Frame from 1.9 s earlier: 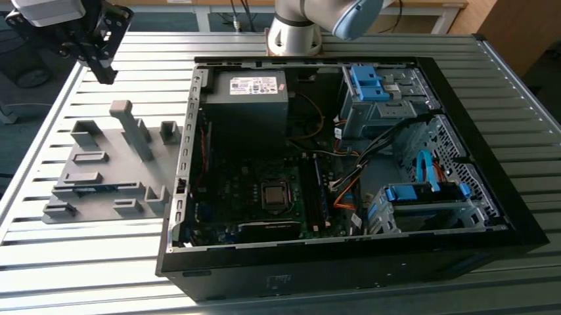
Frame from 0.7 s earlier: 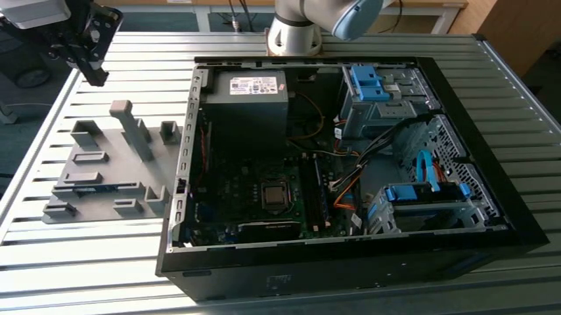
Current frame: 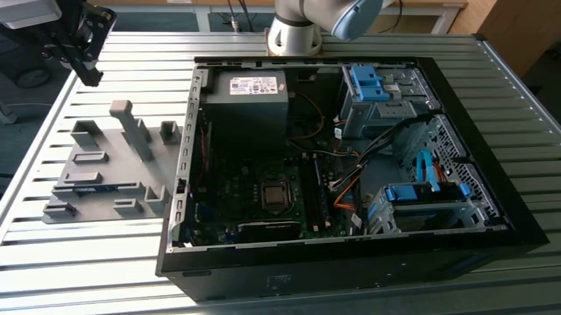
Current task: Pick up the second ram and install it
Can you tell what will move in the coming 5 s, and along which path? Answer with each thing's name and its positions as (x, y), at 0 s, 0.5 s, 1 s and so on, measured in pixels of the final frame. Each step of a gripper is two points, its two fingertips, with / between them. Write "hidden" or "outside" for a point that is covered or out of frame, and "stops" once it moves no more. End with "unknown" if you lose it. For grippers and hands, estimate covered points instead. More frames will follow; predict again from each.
gripper: (98, 84)/(97, 84) (97, 84)/(97, 84) (94, 84)/(93, 84) (91, 85)/(91, 85) (90, 86)/(90, 86) (88, 87)/(87, 87) (83, 88)/(83, 88) (79, 88)/(78, 88) (75, 88)/(74, 88) (71, 88)/(71, 88) (67, 88)/(67, 88)

